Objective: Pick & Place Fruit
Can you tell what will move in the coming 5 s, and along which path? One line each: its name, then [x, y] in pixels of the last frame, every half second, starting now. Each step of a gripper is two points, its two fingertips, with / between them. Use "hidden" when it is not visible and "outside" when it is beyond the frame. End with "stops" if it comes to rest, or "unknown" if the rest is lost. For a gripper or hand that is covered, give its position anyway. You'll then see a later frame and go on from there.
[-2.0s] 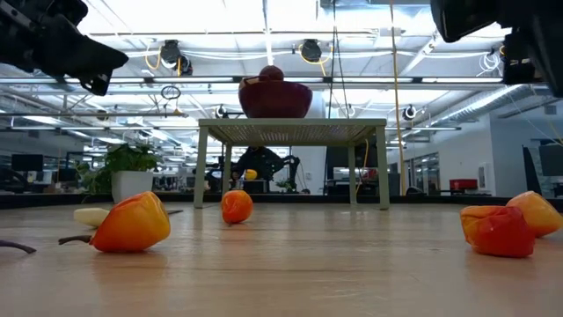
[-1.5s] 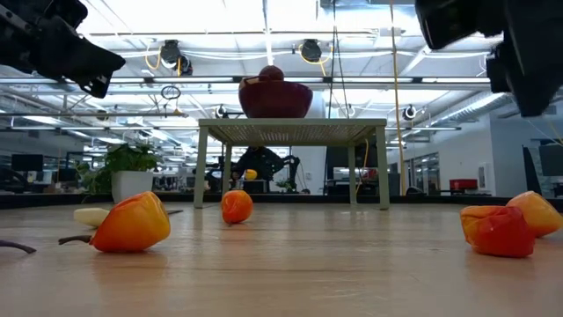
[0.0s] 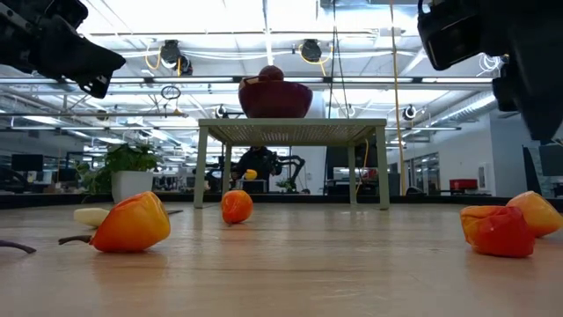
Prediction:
orange-red pepper: [534, 215] [534, 215] [534, 215] [494, 213] [487, 213] [483, 213] [497, 214] [536, 215] [560, 217] [553, 217] hidden
robot's right gripper: [546, 100]/[547, 137] [523, 122]/[525, 151] [534, 163]/[532, 183] [536, 210]/[528, 216] [514, 172]/[500, 180] [494, 150]/[450, 159] [489, 171]/[447, 177] [513, 183]/[461, 187] [489, 215]/[448, 208] outside/[501, 148] outside/[534, 163]

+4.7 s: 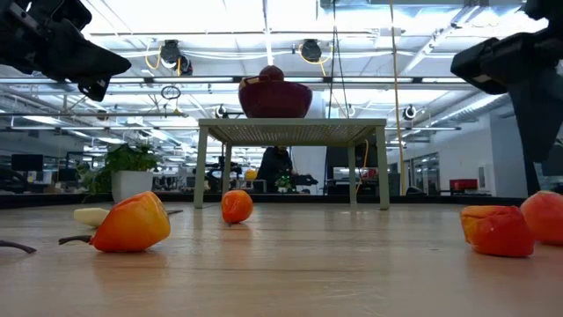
orange-red pepper: [550, 217] hidden hidden hidden hidden hidden hidden [504, 144] [344, 48] [305, 34] [295, 40]
robot's left gripper: [130, 64]/[129, 63] [130, 63]/[129, 62] [133, 65]/[131, 63] [134, 66]/[133, 64] [134, 66]/[133, 65] [134, 66]/[133, 65] [134, 66]/[133, 65] [134, 66]/[133, 64] [134, 66]/[133, 64] [136, 58]/[135, 56] [139, 58]/[138, 57]
robot's right gripper: outside/[539, 163] outside/[535, 165] outside outside outside outside outside [500, 157]/[466, 150] [319, 43]/[322, 51] [280, 12]/[286, 23] [288, 28]/[294, 36]

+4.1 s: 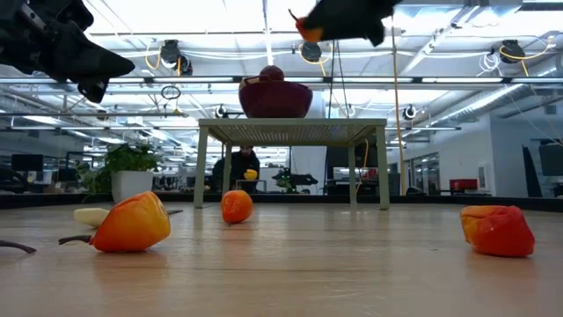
orange-red pepper: [312, 28] [303, 35] [294, 42] [284, 48] [285, 63] [282, 70] [281, 74] [281, 75] [281, 76] hidden hidden
robot's right gripper: [305, 33]/[310, 42] [281, 15]/[287, 26] [289, 29]/[295, 36] [278, 49]/[284, 52] [278, 68]/[284, 71] [278, 69]/[284, 72] [277, 74]/[283, 77] [277, 74]/[283, 76] [278, 75]/[283, 77] [277, 74]/[284, 78] [288, 33]/[290, 36]

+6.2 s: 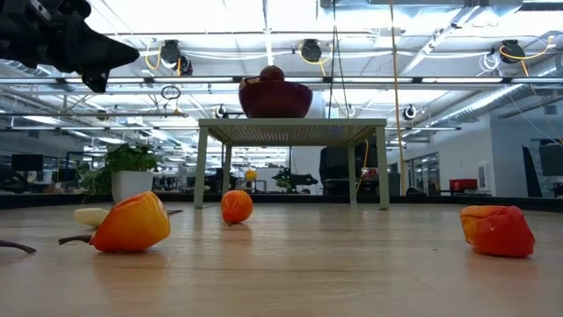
robot's left gripper: [139, 53]/[138, 51] [158, 35]/[158, 33] [198, 2]/outside outside outside [17, 11]/[17, 4] outside outside [6, 89]/[14, 52] outside outside

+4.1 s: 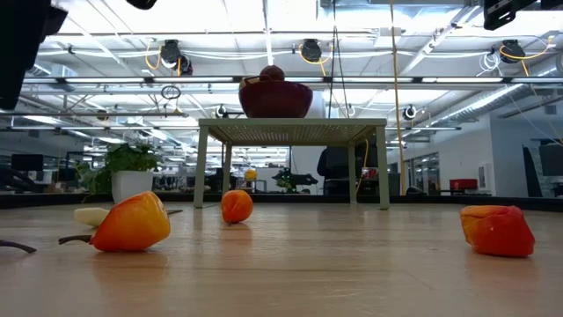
orange-red pepper with long stem: [0, 234] [0, 234] [0, 234] [0, 234] [0, 234] [0, 234] [0, 234] [0, 232] [12, 134] [126, 89] [240, 43]
robot's left gripper: [10, 104]/[25, 62] outside outside outside outside outside outside outside [1, 152]/outside outside outside

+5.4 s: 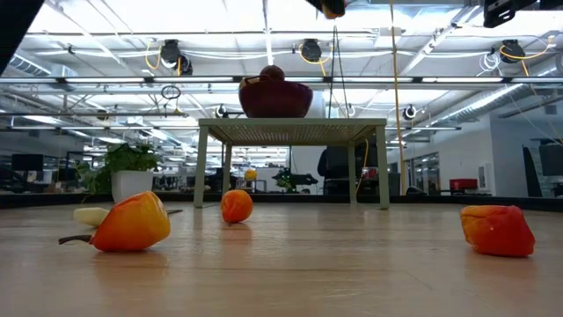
orange-red pepper with long stem: [332, 7] [310, 54] [288, 65] [281, 68] [277, 72] [275, 74] [276, 75] [277, 78] stops
robot's left gripper: [334, 13]/[341, 13] [306, 56]/[311, 59] [289, 72]/[295, 70] [284, 73]/[291, 69] [277, 81]/[283, 78] [276, 81]/[282, 78] [279, 80]/[288, 75] [274, 64]/[284, 58] outside outside outside

